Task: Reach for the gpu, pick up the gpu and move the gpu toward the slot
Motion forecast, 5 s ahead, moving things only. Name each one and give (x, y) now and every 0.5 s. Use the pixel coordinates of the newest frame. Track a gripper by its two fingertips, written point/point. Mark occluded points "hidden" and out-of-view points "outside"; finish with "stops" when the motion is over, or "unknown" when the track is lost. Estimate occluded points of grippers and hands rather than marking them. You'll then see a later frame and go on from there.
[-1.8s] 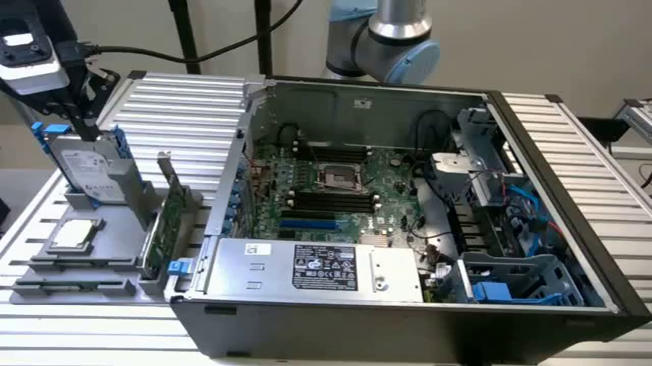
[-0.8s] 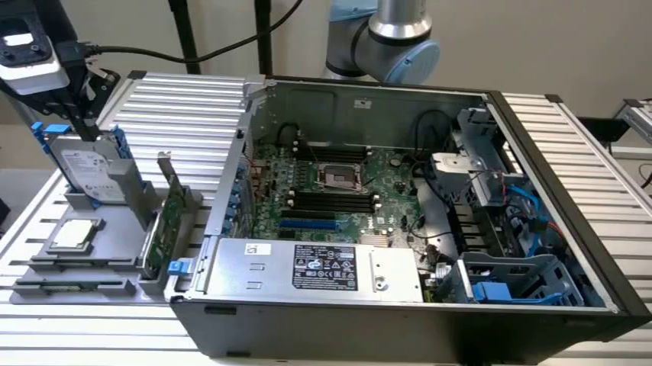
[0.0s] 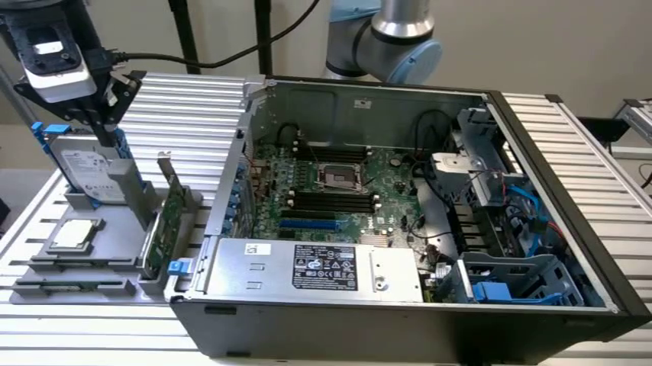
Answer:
black two-finger gripper: (105, 145)/(112, 144) (114, 152)/(121, 151) (124, 159)/(131, 158) (131, 167)/(138, 166) (132, 171)/(140, 170) (132, 172)/(140, 171) (130, 172)/(142, 171) (127, 174)/(146, 173) (124, 177)/(150, 177) (121, 180)/(155, 180) (120, 184)/(159, 184)

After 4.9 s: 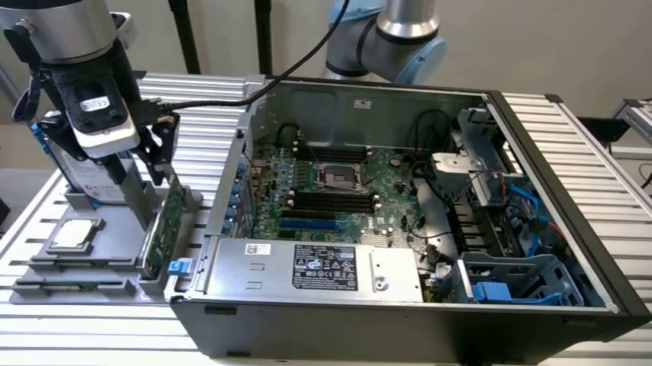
black two-finger gripper: (119, 183)/(159, 183) (122, 190)/(161, 189) (124, 197)/(162, 196) (127, 202)/(165, 202) (129, 207)/(166, 207) (131, 212)/(167, 212) (132, 216)/(168, 217) (134, 220)/(169, 221) (136, 224)/(171, 225) (139, 227)/(172, 227) (141, 229)/(173, 229)

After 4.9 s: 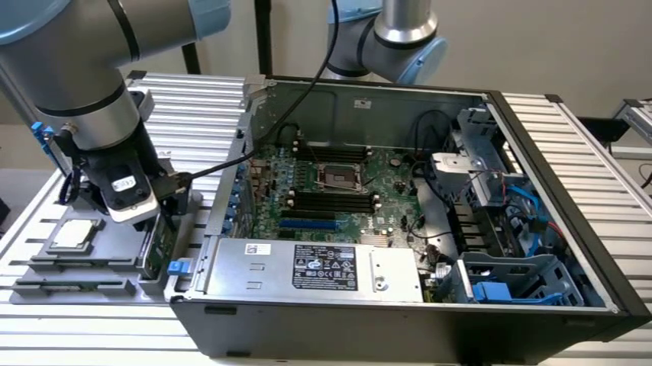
black two-finger gripper: (141, 229)/(173, 229) (142, 229)/(171, 229) (144, 229)/(169, 228) (146, 229)/(168, 228) (148, 229)/(166, 228) (149, 229)/(165, 228) (149, 229)/(165, 228) (149, 229)/(165, 228) (149, 229)/(165, 228) (147, 227)/(164, 226) (143, 221)/(160, 220)

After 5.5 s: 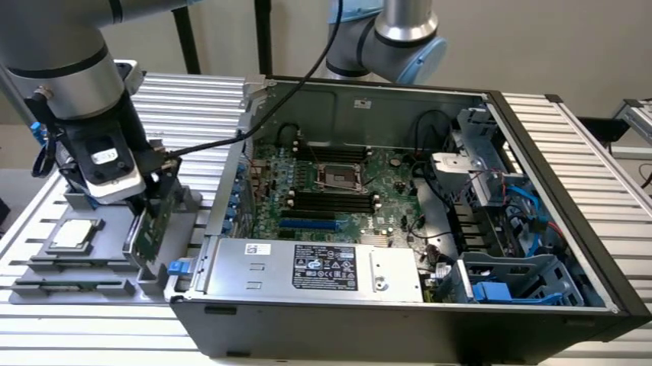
green graphics card: (152, 217) (146, 207) (141, 198) (135, 187) (132, 175) (130, 164) (137, 157) (145, 151) (155, 145) (167, 139) (177, 135)
black two-finger gripper: (138, 212)/(155, 212) (132, 202)/(150, 202) (127, 191)/(145, 191) (121, 179)/(140, 179) (116, 166)/(136, 167) (114, 153)/(135, 154) (122, 145)/(142, 146) (131, 138)/(151, 139) (141, 130)/(162, 132) (154, 123)/(173, 125) (165, 118)/(185, 120)

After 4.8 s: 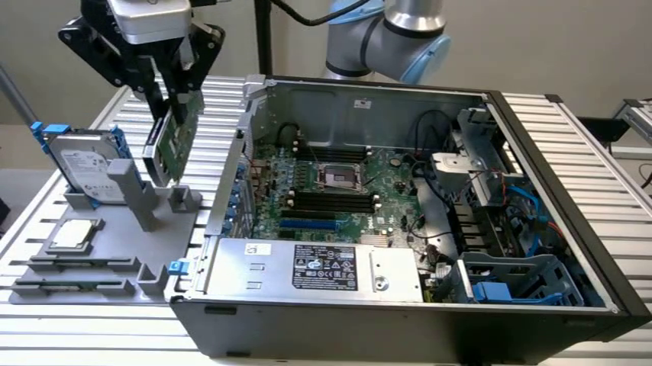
green graphics card: (173, 136) (183, 133) (194, 130) (207, 128) (222, 127) (239, 126) (258, 126) (279, 127) (300, 130) (319, 133) (338, 136)
black two-finger gripper: (161, 120)/(180, 122) (172, 116)/(192, 118) (184, 113)/(203, 115) (197, 111)/(215, 113) (214, 111)/(232, 113) (233, 111)/(250, 113) (252, 111)/(269, 113) (272, 112)/(290, 114) (293, 114)/(311, 116) (313, 118)/(329, 120) (331, 121)/(348, 123)

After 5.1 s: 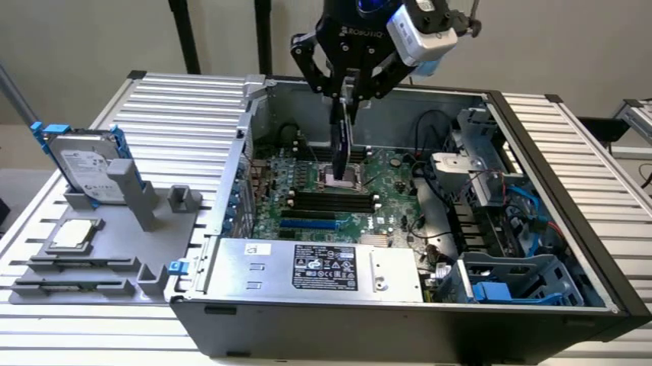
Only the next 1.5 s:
green graphics card: (341, 136) (359, 140) (368, 142) (373, 144)
black two-finger gripper: (335, 122)/(351, 124) (353, 126)/(368, 128) (362, 128)/(378, 130) (367, 130)/(382, 132)

